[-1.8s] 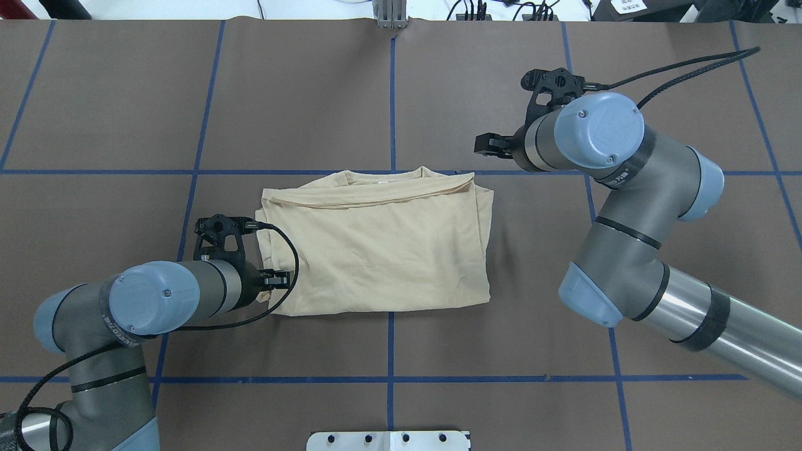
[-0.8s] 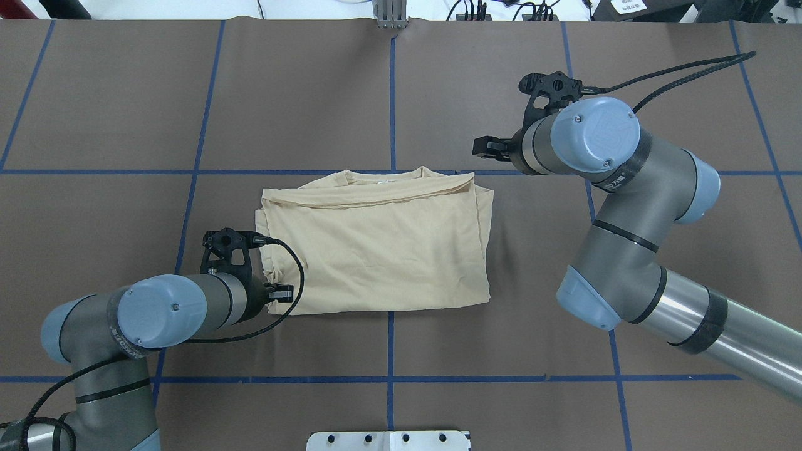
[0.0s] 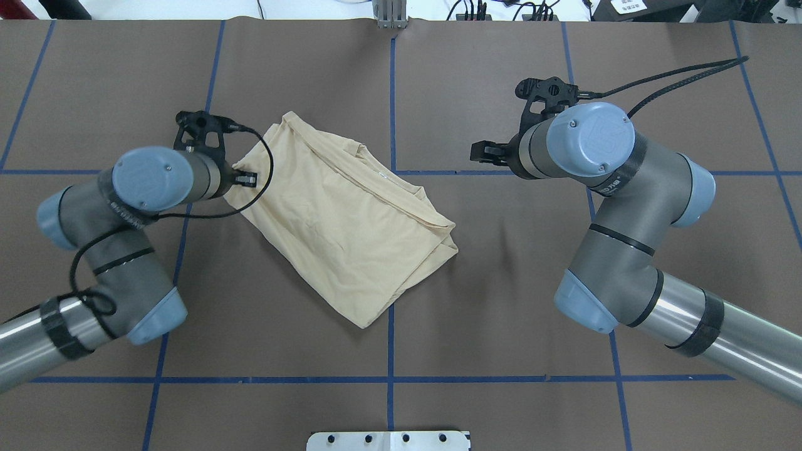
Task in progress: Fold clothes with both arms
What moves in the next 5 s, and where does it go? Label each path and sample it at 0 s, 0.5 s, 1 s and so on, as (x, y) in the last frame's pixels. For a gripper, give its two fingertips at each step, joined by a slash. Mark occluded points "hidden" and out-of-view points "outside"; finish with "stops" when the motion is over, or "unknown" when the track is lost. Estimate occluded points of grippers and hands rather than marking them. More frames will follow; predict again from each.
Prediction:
cream folded shirt: (343, 219) (334, 187) (327, 165) (327, 165) (327, 165) (327, 165) (327, 165) (327, 165) (327, 165) (327, 165) (353, 188)
robot's left gripper: (237, 176)/(239, 177) (277, 95)/(278, 95) (280, 62)/(291, 64) (229, 60)/(271, 71) (216, 72)/(258, 84) stops
robot's right gripper: (483, 158)/(530, 164) (481, 160)/(528, 166) (477, 162)/(524, 168) (446, 159)/(492, 169) (397, 165)/(438, 182) (394, 185)/(418, 194) (391, 188)/(407, 193) (395, 191)/(410, 196) (399, 195)/(403, 196) (400, 196)/(400, 196) (433, 222)/(434, 222)

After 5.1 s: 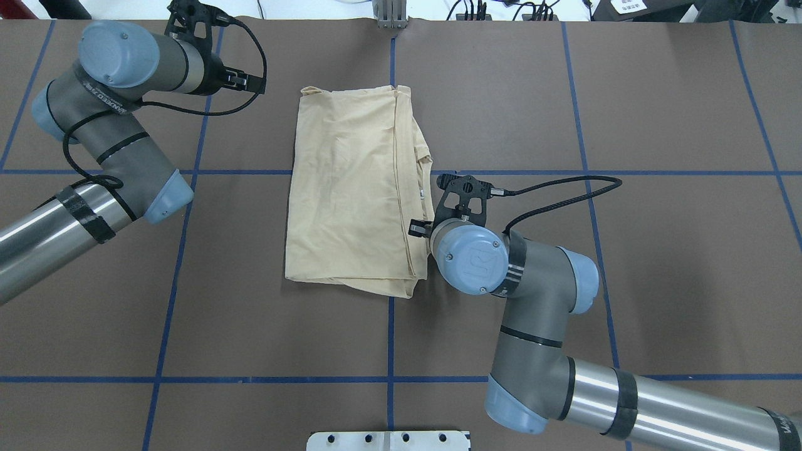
cream folded shirt: (358, 192) (378, 208) (381, 210) (381, 210) (381, 210) (381, 210) (381, 210) (382, 210) (386, 210) stops
robot's right gripper: (438, 228)/(439, 228) (461, 248)/(461, 248) (446, 243)/(467, 247) (418, 234)/(465, 239) (425, 251)/(471, 250) (419, 272)/(461, 267) (428, 284)/(461, 276) (444, 277)/(466, 270) (487, 271)/(509, 264) (474, 240)/(505, 234) (429, 190)/(469, 185)

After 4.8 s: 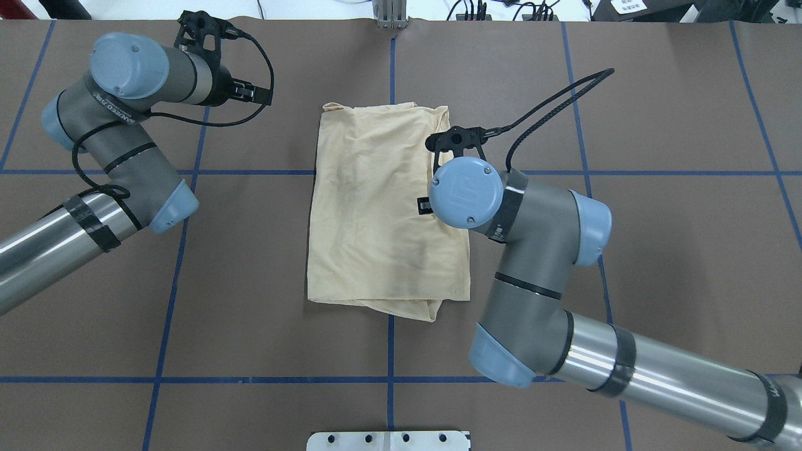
robot's left gripper: (227, 86)/(268, 97) (227, 88)/(268, 99) (228, 90)/(269, 100) (228, 90)/(269, 100) (233, 86)/(274, 96) (261, 110)/(303, 114) (273, 192)/(314, 192) (282, 260)/(324, 255) (295, 283)/(325, 280) (307, 293)/(330, 291) (319, 294)/(321, 294)
robot's right gripper: (445, 207)/(483, 202) (429, 179)/(468, 175) (437, 182)/(474, 178) (456, 189)/(493, 181) (471, 172)/(512, 162) (455, 163)/(505, 160) (478, 171)/(527, 174) (487, 177)/(536, 181) (486, 179)/(535, 184) stops

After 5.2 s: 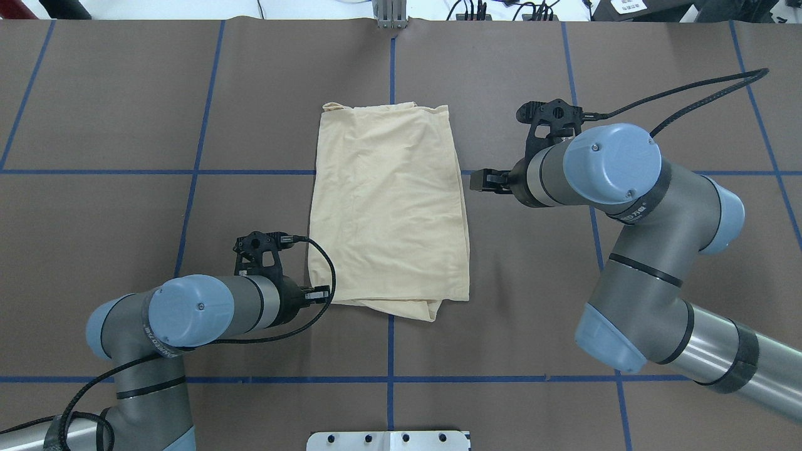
cream folded shirt: (388, 210) (388, 210) (388, 210) (388, 210) (388, 210) (388, 210) (388, 210) (388, 210) (394, 225) (398, 281) (399, 283)
robot's left gripper: (320, 294)/(321, 294) (320, 294)/(322, 294) (320, 291)/(322, 290) (320, 290)/(322, 290) (321, 290)/(322, 289) (321, 290)/(322, 289) (321, 289)/(323, 289) (324, 289)/(325, 289) (334, 293)/(335, 293) (339, 342)/(341, 342) (337, 348)/(339, 348)
robot's right gripper: (480, 187)/(529, 192) (448, 225)/(494, 240) (425, 277)/(469, 297) (409, 285)/(449, 307) (412, 286)/(446, 306) (417, 290)/(439, 303) (427, 297)/(430, 299) (431, 292)/(432, 292) (433, 307)/(434, 308) (437, 357)/(438, 358) (440, 353)/(441, 354)

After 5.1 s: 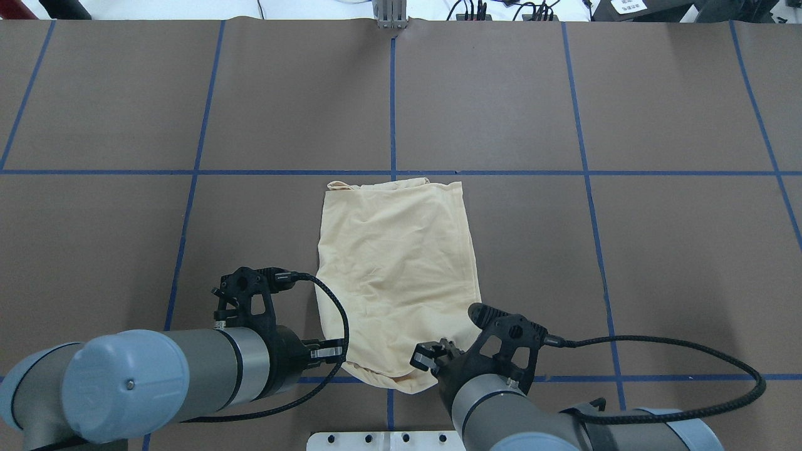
cream folded shirt: (399, 283) (396, 257) (394, 240) (393, 234) (393, 231) stops
robot's left gripper: (336, 346)/(338, 346) (333, 292)/(335, 292) (322, 221)/(324, 221) (323, 195)/(325, 195) (330, 187)/(331, 186) (321, 178)/(339, 177) (289, 164)/(336, 168) (284, 161)/(332, 166) stops
robot's right gripper: (442, 345)/(443, 345) (445, 270)/(446, 271) (442, 211)/(442, 211) (436, 183)/(437, 184) (433, 179)/(433, 179) (424, 167)/(442, 173) (393, 182)/(437, 194) (401, 208)/(424, 213) (408, 173)/(408, 173) (411, 141)/(411, 141) (404, 126)/(421, 131)

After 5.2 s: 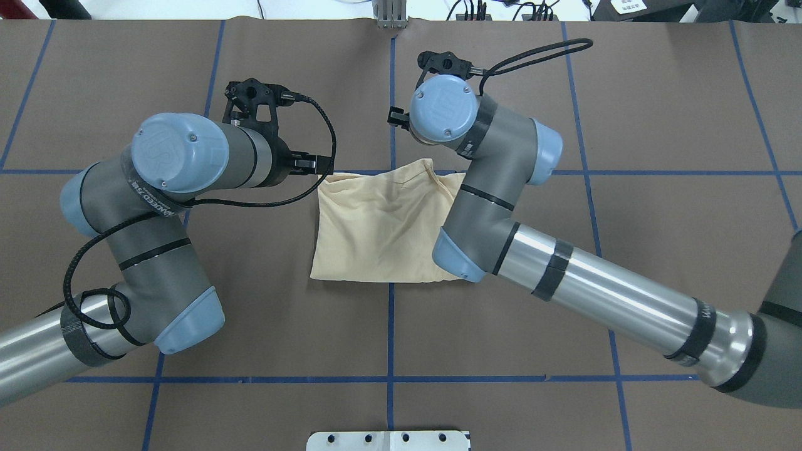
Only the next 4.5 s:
robot's left gripper: (276, 160)/(325, 165) (227, 150)/(281, 161) (106, 121)/(168, 143) outside outside outside outside outside outside outside
robot's right gripper: (411, 126)/(443, 134) (492, 140)/(543, 144) (660, 147)/(719, 138) outside outside outside outside outside outside outside

